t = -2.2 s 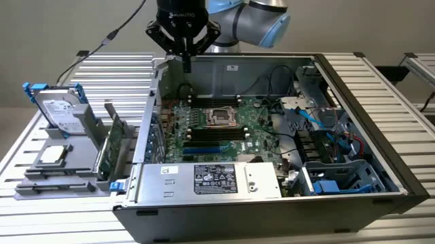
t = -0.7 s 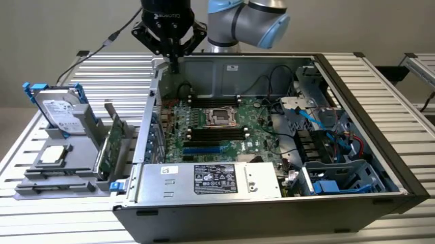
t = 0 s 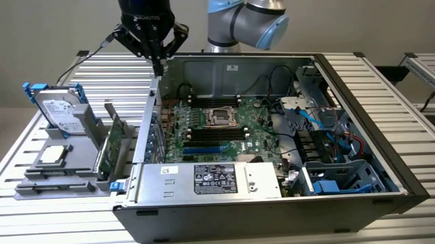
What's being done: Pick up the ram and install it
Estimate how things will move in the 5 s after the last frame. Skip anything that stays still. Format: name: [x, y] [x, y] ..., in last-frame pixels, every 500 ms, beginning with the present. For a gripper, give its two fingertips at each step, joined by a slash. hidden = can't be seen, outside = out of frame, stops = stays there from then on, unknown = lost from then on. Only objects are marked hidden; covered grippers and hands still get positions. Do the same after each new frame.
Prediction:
gripper: [159, 73]/[159, 73] [148, 74]/[147, 74] [136, 76]/[136, 76] [124, 79]/[124, 79] [113, 82]/[113, 82] [103, 84]/[102, 84] [92, 87]/[92, 87] [83, 91]/[82, 91] [75, 97]/[75, 97] [67, 102]/[67, 102] [59, 107]/[59, 107]

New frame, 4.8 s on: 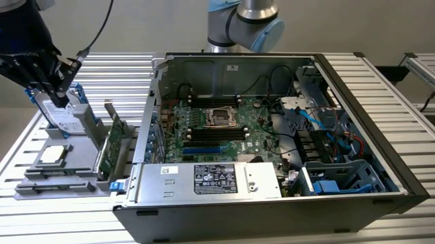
gripper: [63, 105]/[62, 105] [55, 110]/[54, 110] [47, 115]/[46, 115] [40, 122]/[40, 122] stops

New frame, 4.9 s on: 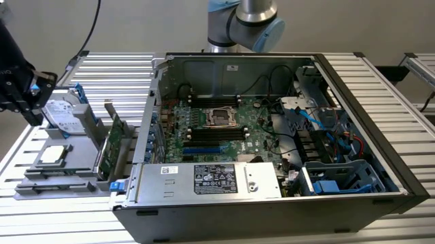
gripper: [37, 123]/[37, 123] [37, 123]/[36, 123] [36, 124]/[36, 124] [36, 124]/[36, 125] [36, 126]/[36, 126] [37, 127]/[36, 127] [37, 128]/[36, 128] [37, 129]/[37, 129] stops

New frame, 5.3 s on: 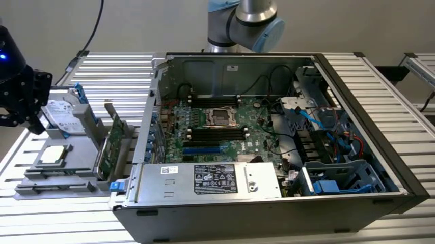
gripper: [38, 132]/[37, 132] [38, 133]/[38, 133] [38, 133]/[38, 134] [39, 134]/[39, 135] [39, 135]/[39, 135] [40, 136]/[40, 136] [41, 133]/[38, 139] [40, 132]/[34, 143] [37, 139]/[31, 150] [36, 147]/[30, 158] [38, 150]/[32, 162]

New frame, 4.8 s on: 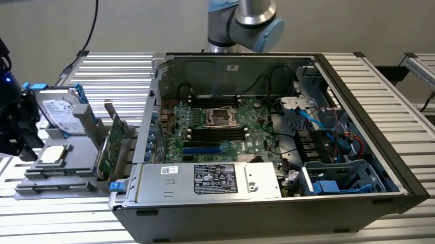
gripper: [37, 149]/[31, 161] [40, 152]/[34, 164] [42, 156]/[37, 167] [44, 159]/[39, 171] [46, 163]/[41, 174] [48, 167]/[42, 179] [49, 171]/[44, 183] [51, 174]/[46, 186] [53, 177]/[48, 189] [55, 180]/[50, 192] [56, 182]/[52, 194]

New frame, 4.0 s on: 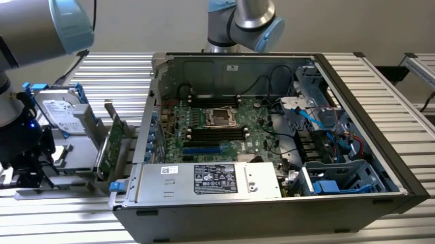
gripper: [53, 177]/[48, 189] [55, 180]/[50, 192] [56, 182]/[52, 194] [58, 183]/[54, 194] [61, 183]/[56, 194] [61, 184]/[57, 196] [61, 185]/[57, 196] [61, 184]/[56, 195] stops

